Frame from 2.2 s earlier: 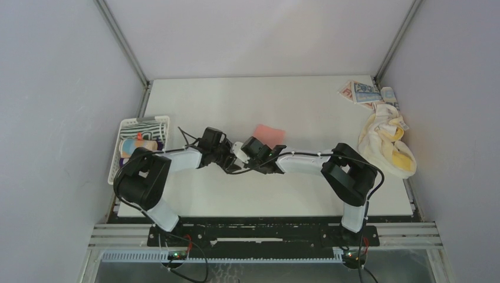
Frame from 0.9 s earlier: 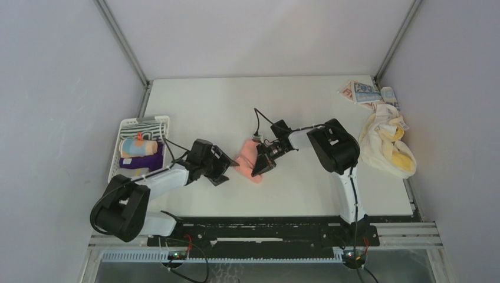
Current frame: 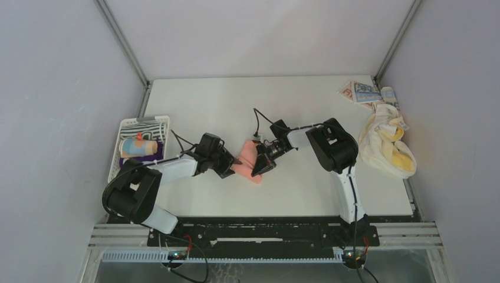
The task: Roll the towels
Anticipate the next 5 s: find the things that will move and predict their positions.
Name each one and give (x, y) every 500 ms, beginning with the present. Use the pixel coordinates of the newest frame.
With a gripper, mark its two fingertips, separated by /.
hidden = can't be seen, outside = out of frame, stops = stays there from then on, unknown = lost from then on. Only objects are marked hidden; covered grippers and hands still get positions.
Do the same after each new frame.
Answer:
robot's left gripper: (234, 171)/(240, 163) (236, 169)/(241, 163) (237, 169)/(242, 163) (238, 169)/(243, 163) (238, 169)/(244, 163) (238, 169)/(245, 161) (229, 170)/(239, 157) (229, 171)/(239, 157) (233, 173)/(243, 159) (240, 169)/(249, 157) (244, 166)/(249, 160)
robot's right gripper: (253, 175)/(253, 176) (251, 171)/(255, 167) (252, 186)/(257, 173) (250, 181)/(253, 171) (252, 184)/(255, 174) (254, 178)/(254, 176) (253, 172)/(254, 171) stops

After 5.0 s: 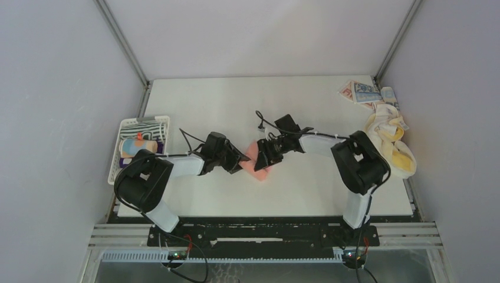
robot's left gripper: (244, 166)/(249, 160) (243, 167)/(249, 161) (245, 168)/(250, 162) (245, 168)/(250, 161) (234, 167)/(242, 155) (226, 169)/(236, 155) (234, 171)/(244, 158) (234, 175)/(243, 164) (237, 172)/(244, 163) stops
robot's right gripper: (255, 170)/(261, 168) (251, 178)/(259, 164) (254, 184)/(259, 171) (255, 178)/(258, 170) (254, 168)/(256, 165) (252, 171)/(253, 171) (252, 175)/(253, 175) (252, 175)/(254, 175) (251, 175)/(258, 171) (251, 182)/(258, 169) (252, 180)/(256, 168)

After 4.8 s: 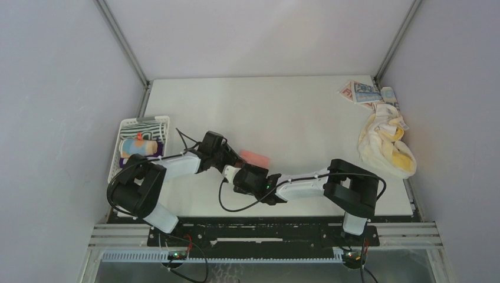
pink panda towel: (252, 162) (243, 160) (237, 166) (238, 171) (239, 174) (240, 172) (241, 169) (230, 169) (198, 164) (156, 159) (136, 162)
robot's left gripper: (238, 171)/(245, 162) (232, 171)/(242, 158) (217, 171)/(227, 155) (222, 177)/(231, 163) (229, 178)/(237, 164) (233, 176)/(240, 164) (238, 172)/(242, 164) (233, 173)/(236, 167) (201, 163)/(203, 157) (155, 162)/(155, 154) (134, 166)/(134, 158)
robot's right gripper: (252, 183)/(257, 170) (252, 174)/(254, 167) (241, 172)/(244, 169) (242, 177)/(244, 177) (241, 178)/(243, 180) (242, 176)/(244, 179) (241, 174)/(245, 177) (263, 158)/(273, 157) (278, 156)/(291, 152) stops

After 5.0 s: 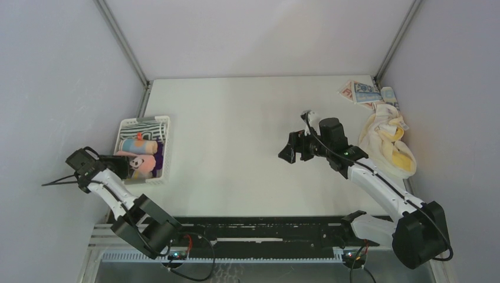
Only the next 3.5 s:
pink panda towel: (135, 162) (130, 155) (135, 168) (133, 172) stops
robot's left gripper: (134, 166)/(134, 158) (129, 158)/(129, 151) (135, 174)/(135, 164) (132, 183)/(132, 166) (130, 188)/(130, 167) (131, 180)/(142, 156) (118, 178)/(142, 164) (132, 177)/(154, 165)
robot's right gripper: (279, 155)/(293, 150) (281, 153)/(295, 148) (281, 153)/(294, 148) (280, 153)/(293, 148) (281, 152)/(295, 147) (295, 140)/(313, 134) (332, 139)/(359, 136) (340, 147)/(368, 147)

